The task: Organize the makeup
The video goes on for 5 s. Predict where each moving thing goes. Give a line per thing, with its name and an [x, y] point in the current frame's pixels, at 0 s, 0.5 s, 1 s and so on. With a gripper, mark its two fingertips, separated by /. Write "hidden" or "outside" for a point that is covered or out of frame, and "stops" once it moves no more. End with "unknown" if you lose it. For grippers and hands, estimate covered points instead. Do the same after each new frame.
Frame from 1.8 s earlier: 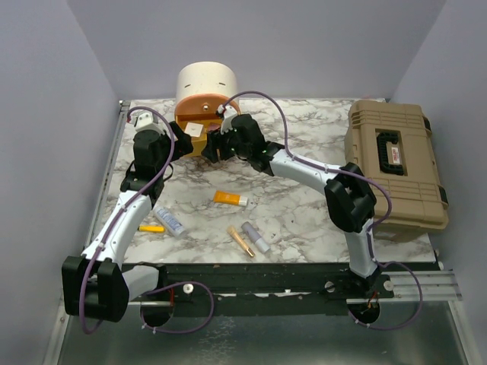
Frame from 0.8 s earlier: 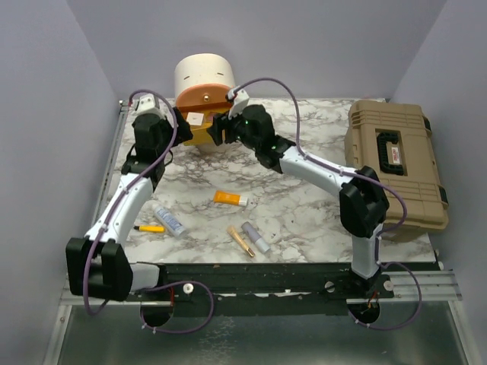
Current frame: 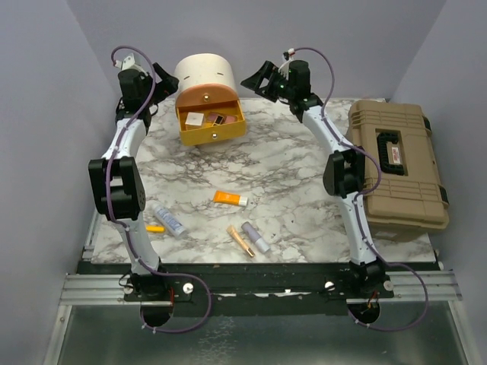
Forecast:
round cream drawer organizer: [208, 100] [208, 100] [214, 102] [219, 104] [228, 108] [243, 117] [257, 124] [255, 125] stops
robot's left gripper: [158, 90]/[176, 79] [171, 85]/[184, 78] [176, 87]/[188, 82] [184, 87]/[194, 81] [199, 97]/[209, 90] [208, 106]/[220, 99] [222, 120]/[234, 113] [220, 120]/[234, 115] [217, 116]/[230, 110] [215, 116]/[229, 112] [209, 96]/[226, 95]
robot's right gripper: [241, 84]/[254, 92] [238, 87]/[246, 97] [233, 91]/[241, 99] [235, 90]/[245, 98] [248, 93]/[260, 102] [257, 97]/[270, 105] [268, 98]/[280, 104] [270, 104]/[282, 109] [269, 110]/[282, 116] [268, 110]/[284, 113] [280, 125]/[298, 128]

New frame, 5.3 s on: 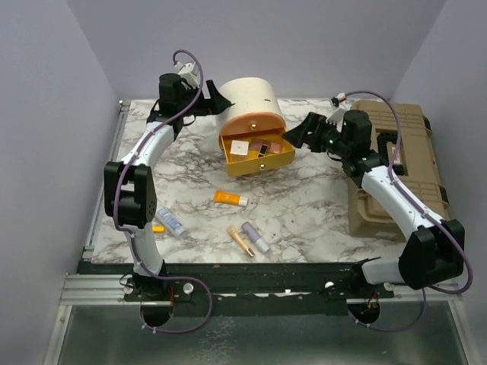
robot's left gripper: [213, 103]/[230, 103] [213, 102]/[230, 104] [214, 101]/[231, 104] [213, 102]/[230, 105] [212, 102]/[230, 105] [210, 101]/[227, 104] [210, 104]/[227, 107] [219, 115]/[237, 116] [219, 120]/[238, 121] stops
robot's right gripper: [284, 135]/[301, 138] [275, 159]/[288, 159] [263, 175]/[272, 177] [258, 158]/[261, 159] [252, 148]/[255, 150] [247, 137]/[251, 140] [246, 138]/[253, 141] [255, 143]/[266, 144] [264, 150]/[271, 151] [270, 151]/[274, 153] [269, 129]/[273, 130]

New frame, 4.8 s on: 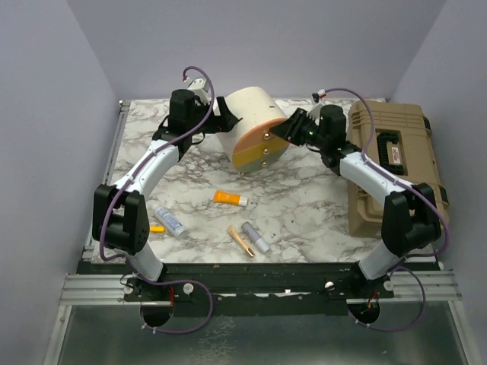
robot's right gripper: [270, 129]/[274, 131] [272, 138]/[277, 140] [268, 161]/[273, 163] [265, 157]/[270, 158] [265, 157]/[268, 158] [263, 158]/[266, 159] [265, 161]/[267, 161] [274, 169]/[276, 169] [279, 175]/[281, 175] [285, 180]/[288, 180] [277, 169]/[288, 171]

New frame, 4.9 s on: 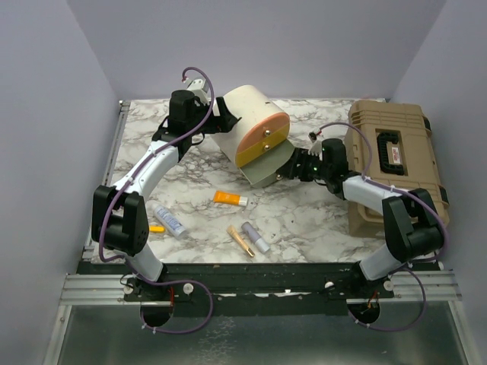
robot's right gripper: [278, 171]/[290, 172] [273, 165]/[284, 168] [279, 166]/[285, 167] [283, 167]/[285, 168] [282, 169]/[292, 172] [272, 154]/[279, 153] [275, 164]/[282, 162] [274, 163]/[283, 160] [275, 164]/[284, 160] [277, 162]/[290, 158] [287, 158]/[301, 165]

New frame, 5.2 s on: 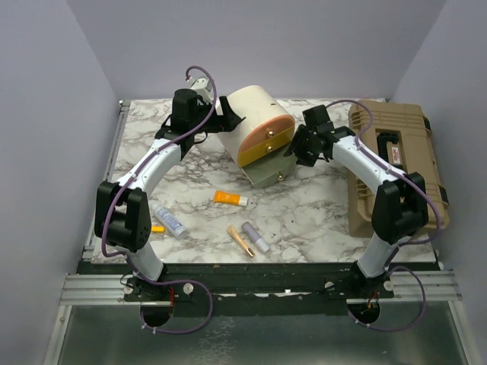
round cream drawer organizer: [256, 135] [256, 135] [257, 135] [257, 136] [258, 137] [260, 140] [261, 143] [260, 146] stops
robot's right gripper: [286, 155]/[297, 162] [287, 159]/[295, 163] [288, 162]/[296, 167] [287, 166]/[291, 168] [292, 170]/[293, 171] [293, 171]/[295, 172] [294, 176]/[295, 177] [295, 181]/[297, 182] [291, 180]/[296, 182] [282, 172]/[296, 177] [257, 186]/[270, 180]

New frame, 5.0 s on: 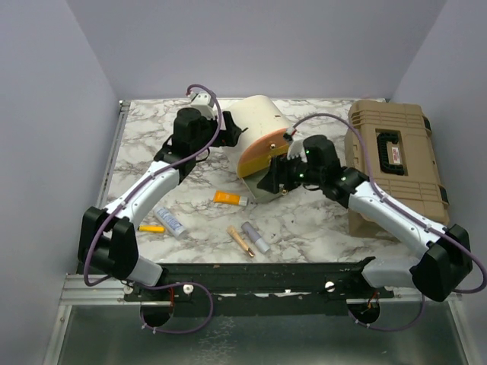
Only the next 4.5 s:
white and blue spray bottle: [169, 220] [169, 220] [169, 220] [169, 220] hidden hidden hidden [225, 161] [234, 168] [237, 165]
robot's left gripper: [216, 127]/[239, 129] [180, 122]/[207, 116] [163, 203]/[183, 188] [165, 231]/[182, 215] [170, 235]/[185, 220] [173, 230]/[181, 223] [190, 193]/[198, 188] [227, 179]/[232, 179] [236, 187]/[240, 187] [238, 184]/[241, 185]
robot's right gripper: [258, 185]/[271, 180] [236, 194]/[248, 183] [234, 185]/[248, 174] [237, 183]/[253, 174] [243, 185]/[260, 177] [245, 185]/[263, 178] [245, 183]/[266, 178] [236, 172]/[250, 170] [232, 165]/[241, 164] [232, 169]/[238, 168]

